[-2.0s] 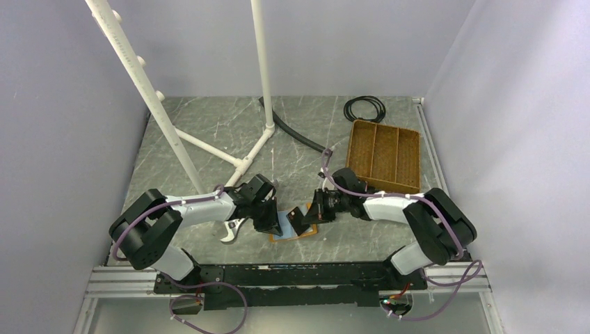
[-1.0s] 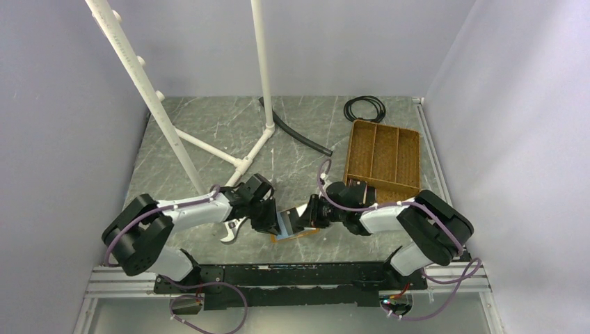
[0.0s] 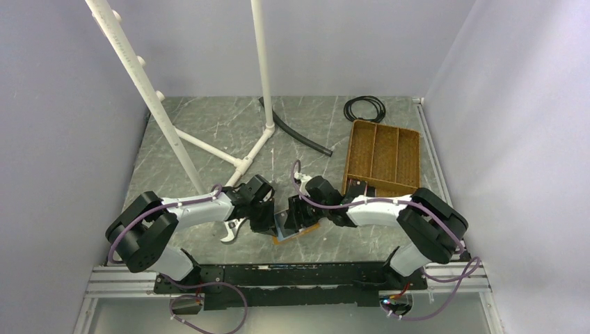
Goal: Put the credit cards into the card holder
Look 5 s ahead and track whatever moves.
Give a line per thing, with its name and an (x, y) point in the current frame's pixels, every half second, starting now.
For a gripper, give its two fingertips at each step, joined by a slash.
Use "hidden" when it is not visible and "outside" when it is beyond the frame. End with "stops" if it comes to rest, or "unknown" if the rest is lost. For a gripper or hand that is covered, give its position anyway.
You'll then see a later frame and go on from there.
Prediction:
robot's left gripper: (277, 234)/(277, 234) (277, 234)/(277, 234) (272, 232)/(276, 232) (272, 237)/(272, 237) (271, 237)/(271, 237) (272, 237)/(272, 237) (270, 233)/(270, 233) (267, 229)/(275, 229) (272, 229)/(285, 224) stops

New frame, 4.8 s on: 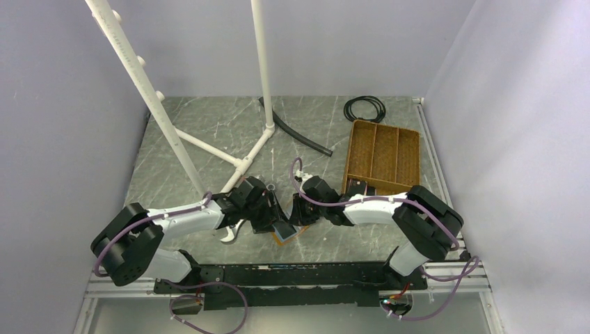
robot's left gripper: (275, 229)/(288, 222) (276, 227)/(288, 221) (279, 223)/(291, 218) (286, 218)/(299, 213) (299, 210)/(312, 206) (299, 213)/(314, 210) (301, 215)/(315, 212) stops
robot's right gripper: (289, 222)/(291, 222) (288, 223)/(290, 223) (287, 223)/(289, 223) (301, 217)/(304, 218) (313, 221)/(316, 221) (339, 194)/(346, 195) (355, 188)/(375, 196) (359, 189)/(368, 193) (358, 188)/(372, 194) (362, 189)/(370, 194) (363, 188)/(375, 196)

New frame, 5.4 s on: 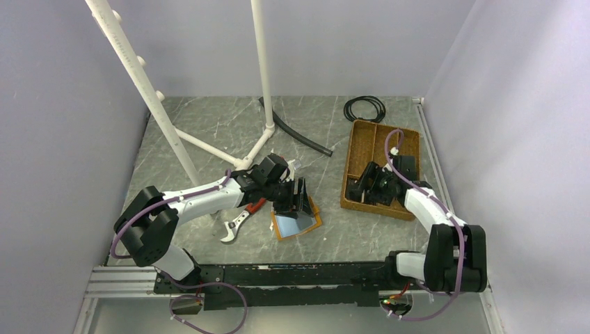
black credit card: (355, 190) (355, 190) (355, 190) (354, 190) (354, 190) (352, 188) (351, 187) (347, 186) (347, 187) (350, 182) (339, 176)
robot's left gripper: (298, 216)/(313, 215) (299, 216)/(313, 215) (299, 216)/(313, 215) (299, 216)/(313, 215) (299, 216)/(313, 215) (299, 216)/(313, 215) (299, 216)/(313, 215) (299, 216)/(313, 215) (299, 216)/(313, 214) (299, 217)/(313, 215) (292, 207)/(308, 203)
robot's right gripper: (353, 188)/(370, 198) (360, 188)/(366, 191) (359, 190)/(363, 192) (357, 190)/(361, 191) (358, 189)/(362, 191) (357, 189)/(361, 192) (354, 186)/(358, 188) (350, 187)/(352, 189) (350, 187)/(353, 189) (344, 187)/(345, 187) (341, 174)/(341, 174)

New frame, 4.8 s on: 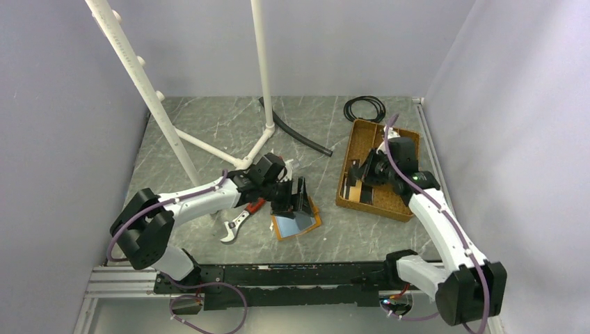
black credit card: (354, 172) (306, 185) (295, 188) (292, 188) (286, 195) (285, 210) (288, 218) (290, 220) stops
robot's left gripper: (295, 216)/(312, 214) (283, 197)/(291, 190) (291, 197)/(292, 195) (277, 202)/(286, 196) (287, 196)/(287, 195) (280, 211)/(280, 211) (288, 217)/(288, 217) stops
robot's right gripper: (355, 174)/(355, 174) (307, 192)/(307, 192) (298, 189)/(298, 189) (298, 191)/(298, 191) (296, 193)/(297, 193) (302, 212)/(302, 212) (313, 216)/(314, 216) stops

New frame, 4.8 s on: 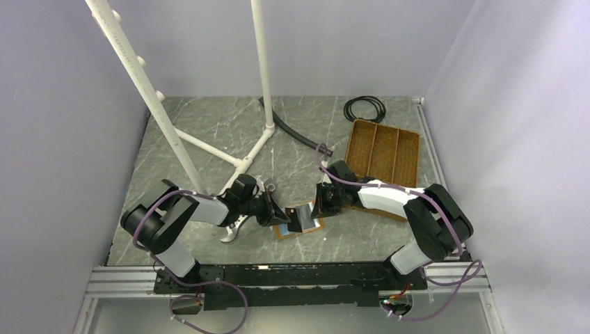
robot's left gripper: (290, 220)/(290, 220) (288, 218)/(288, 218) (290, 218)/(290, 218) (292, 220)/(299, 216) (299, 219)/(306, 216) stops
robot's right gripper: (312, 216)/(313, 216) (312, 216)/(312, 216) (312, 216)/(312, 216) (319, 216)/(320, 216) (316, 218)/(317, 218) (318, 215)/(320, 215) (353, 182)/(370, 189) (354, 192)/(367, 198) (364, 192)/(367, 194) (353, 188)/(367, 196) (358, 190)/(361, 192)

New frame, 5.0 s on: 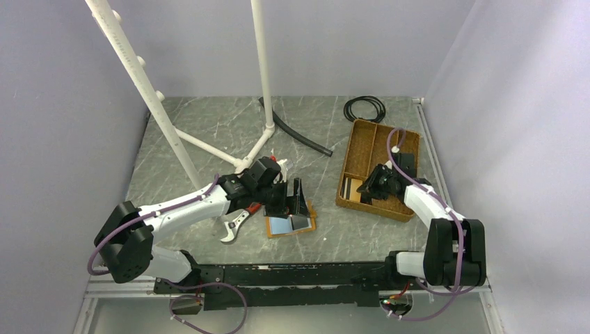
robot's right gripper: (359, 190)/(361, 192) (364, 194)/(366, 195) (358, 189)/(364, 193) (356, 189)/(361, 192) (356, 188)/(360, 191) (354, 190)/(359, 193) (356, 184)/(362, 187) (352, 185)/(356, 187) (351, 185)/(355, 187) (349, 188)/(354, 191) (346, 187)/(350, 189)

